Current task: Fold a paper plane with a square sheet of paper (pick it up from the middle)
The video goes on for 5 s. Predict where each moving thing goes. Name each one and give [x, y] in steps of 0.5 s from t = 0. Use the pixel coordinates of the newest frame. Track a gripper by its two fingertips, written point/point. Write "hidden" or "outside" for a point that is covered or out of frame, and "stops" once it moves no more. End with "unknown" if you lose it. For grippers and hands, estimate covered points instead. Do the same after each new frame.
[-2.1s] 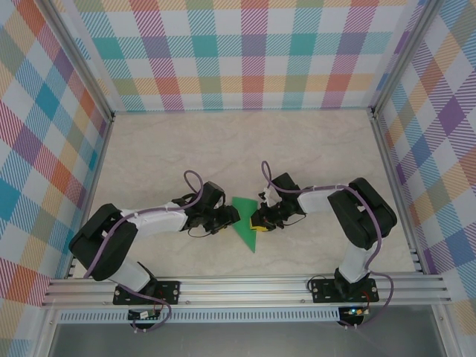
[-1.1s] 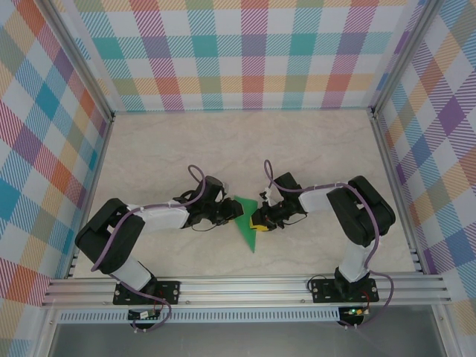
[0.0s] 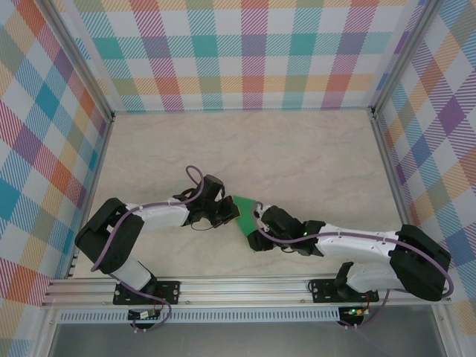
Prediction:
robot's left gripper: [238, 215]/[238, 215] [238, 215]/[238, 215] [238, 214]/[238, 214] [237, 215]/[238, 215] [223, 215]/[236, 207] [215, 214]/[230, 205] [224, 217]/[241, 206] [231, 217]/[241, 209] [232, 218]/[236, 216] stops
robot's right gripper: [251, 238]/[261, 233] [242, 240]/[251, 232] [241, 236]/[247, 231] [244, 232]/[245, 232] [248, 238]/[248, 238] [250, 234]/[250, 234] [250, 232]/[250, 232] [250, 235]/[252, 234] [247, 236]/[251, 232] [248, 239]/[254, 232] [250, 235]/[253, 232]

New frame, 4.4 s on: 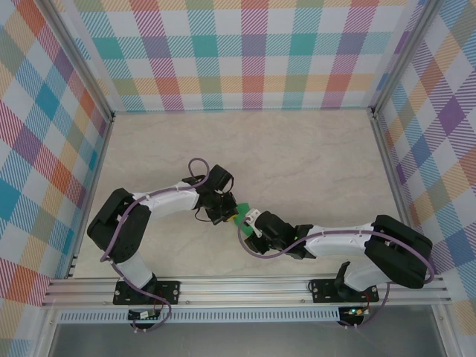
robot's left gripper: [235, 216]/[235, 216] [235, 216]/[235, 216] [230, 218]/[236, 214] [216, 210]/[229, 202] [220, 218]/[229, 212] [225, 216]/[232, 211] [232, 216]/[238, 212] [243, 218]/[249, 214] [250, 215]/[256, 211] [248, 217]/[254, 213] [247, 217]/[253, 213]

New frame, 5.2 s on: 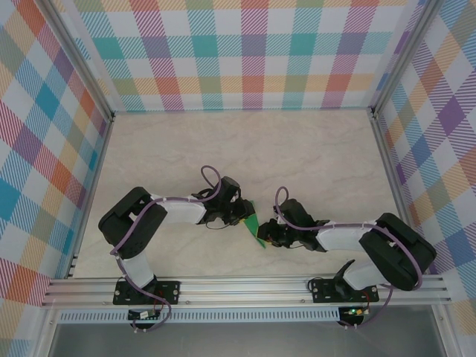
robot's right gripper: [256, 236]/[259, 237] [256, 234]/[259, 235] [257, 239]/[258, 239] [259, 239]/[262, 240] [259, 243]/[260, 244] [259, 246]/[260, 247] [259, 249]/[259, 249] [262, 248]/[266, 248] [253, 236]/[254, 236] [254, 244]/[255, 244] [257, 251]/[258, 251]

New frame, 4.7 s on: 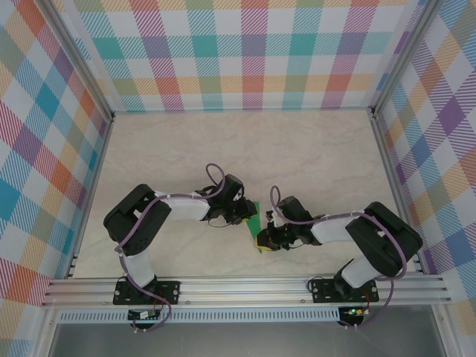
robot's left gripper: [250, 217]/[255, 214] [250, 217]/[255, 215] [250, 217]/[255, 215] [250, 217]/[256, 214] [250, 213]/[259, 209] [245, 214]/[250, 212] [243, 214]/[248, 213] [242, 210]/[246, 208] [242, 206]/[246, 204] [235, 191]/[240, 189] [237, 187]/[241, 186]

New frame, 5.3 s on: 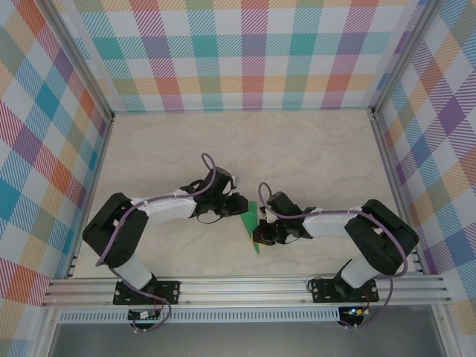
robot's left gripper: [244, 210]/[248, 209] [246, 216]/[250, 215] [246, 216]/[250, 215] [246, 216]/[250, 215] [246, 216]/[250, 215] [246, 216]/[250, 215] [246, 216]/[250, 215] [244, 215]/[248, 214] [241, 214]/[246, 213] [236, 214]/[246, 213] [242, 214]/[261, 212]
robot's right gripper: [254, 241]/[254, 241] [255, 243]/[256, 243] [252, 243]/[252, 243] [258, 251]/[259, 252] [260, 249]/[260, 249] [252, 253]/[252, 253] [255, 255]/[256, 256] [263, 248]/[268, 249] [266, 242]/[274, 243] [261, 232]/[269, 235] [266, 232]/[275, 236]

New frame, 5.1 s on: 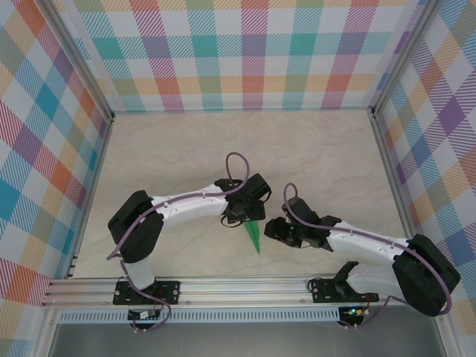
green folded paper: [250, 221] [248, 224] [246, 226] [246, 226] [246, 225] [247, 220] [248, 215] [252, 213] stops
robot's left gripper: [239, 217]/[258, 214] [237, 219]/[243, 218] [229, 222]/[232, 221] [230, 221]/[232, 220] [229, 221]/[232, 220] [229, 221]/[232, 220] [214, 214]/[224, 210] [190, 217]/[201, 211] [187, 219]/[198, 213] stops
robot's right gripper: [267, 232]/[276, 236] [265, 232]/[276, 236] [252, 230]/[263, 233] [245, 228]/[256, 231] [245, 229]/[253, 231] [244, 231]/[249, 232] [249, 223]/[251, 224] [257, 214]/[259, 214] stops

